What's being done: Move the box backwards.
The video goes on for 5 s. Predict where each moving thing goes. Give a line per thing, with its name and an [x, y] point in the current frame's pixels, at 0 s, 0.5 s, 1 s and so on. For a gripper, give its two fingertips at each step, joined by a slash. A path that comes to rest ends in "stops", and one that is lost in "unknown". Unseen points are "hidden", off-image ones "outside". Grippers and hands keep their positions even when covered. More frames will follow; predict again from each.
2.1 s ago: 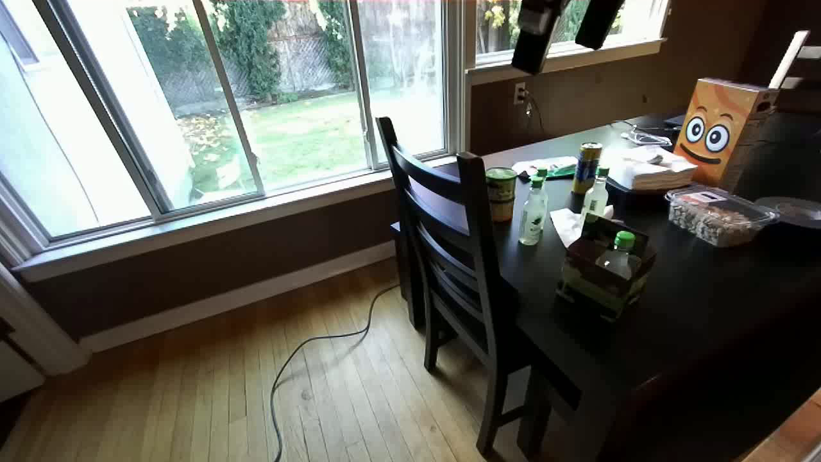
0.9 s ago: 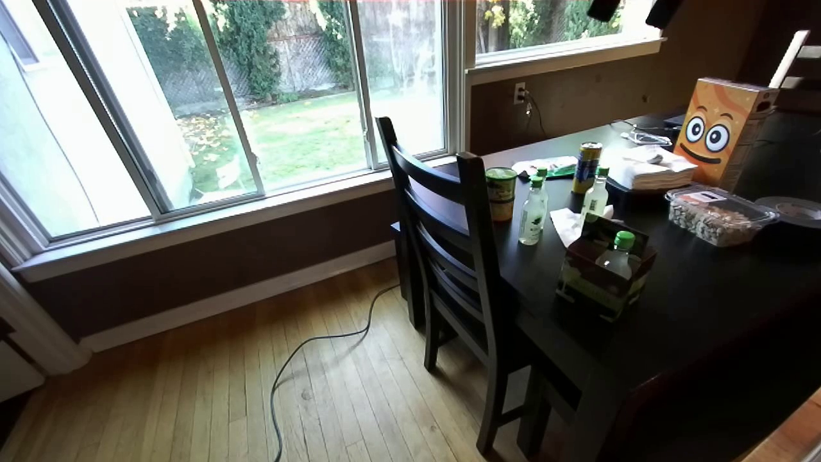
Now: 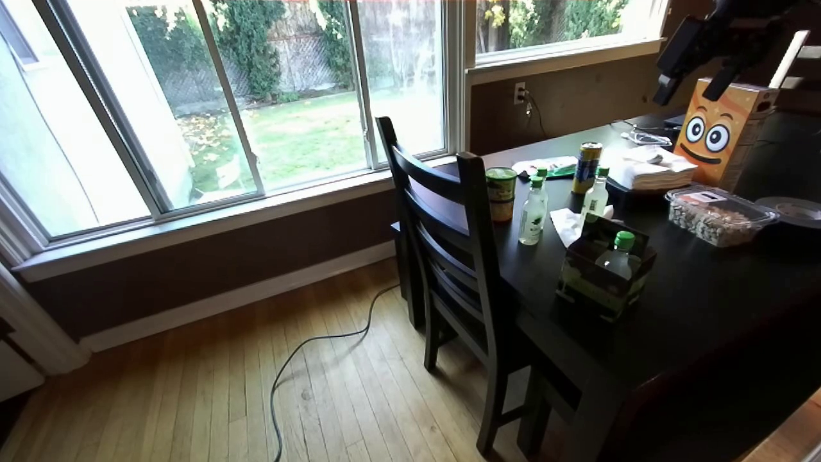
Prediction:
green cardboard bottle carrier box: [605, 269] [605, 269] [605, 269] [605, 269] [605, 269] [606, 269] [609, 268] [611, 266] [621, 254] [637, 213] [624, 177]
gripper: [709, 98]/[662, 103] [704, 101]/[656, 107] [679, 155]/[635, 167] [665, 187]/[625, 201] [662, 214]/[631, 230] [644, 211]/[620, 228] [629, 220]/[613, 233] [612, 232]/[608, 235] [615, 225]/[615, 226] [641, 164]/[640, 165] [642, 159]/[641, 159]

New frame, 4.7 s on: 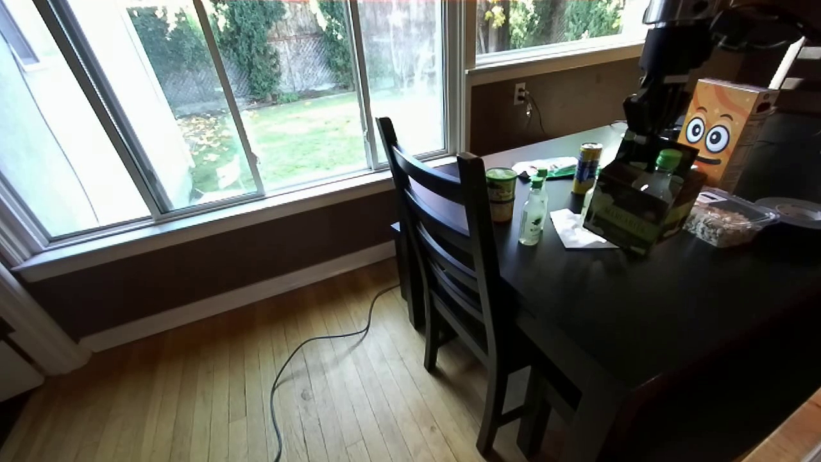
green cardboard bottle carrier box: [643, 196] [615, 167] [587, 134] [565, 92] [573, 89] [570, 98] [559, 118] [551, 137] [543, 157] [540, 159] [537, 162]
gripper: [644, 158]/[643, 158] [636, 150]/[635, 150] [591, 92]/[590, 92] [575, 52]/[573, 51] [582, 57]/[581, 57] [579, 64]/[578, 64] [567, 87]/[566, 87] [555, 117]/[554, 117] [550, 131]/[549, 131] [546, 139]/[545, 139] [546, 140]/[546, 140]

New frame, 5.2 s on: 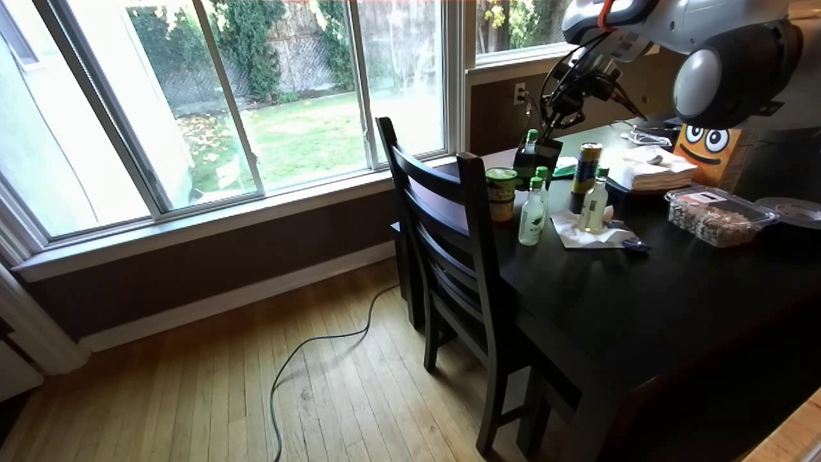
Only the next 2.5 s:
green cardboard bottle carrier box: [536, 163] [536, 170] [538, 176] stops
gripper: [546, 140]/[546, 139] [546, 148]/[545, 148] [548, 153]/[547, 152] [556, 155]/[545, 150] [574, 156]/[546, 149] [561, 145]/[527, 146]

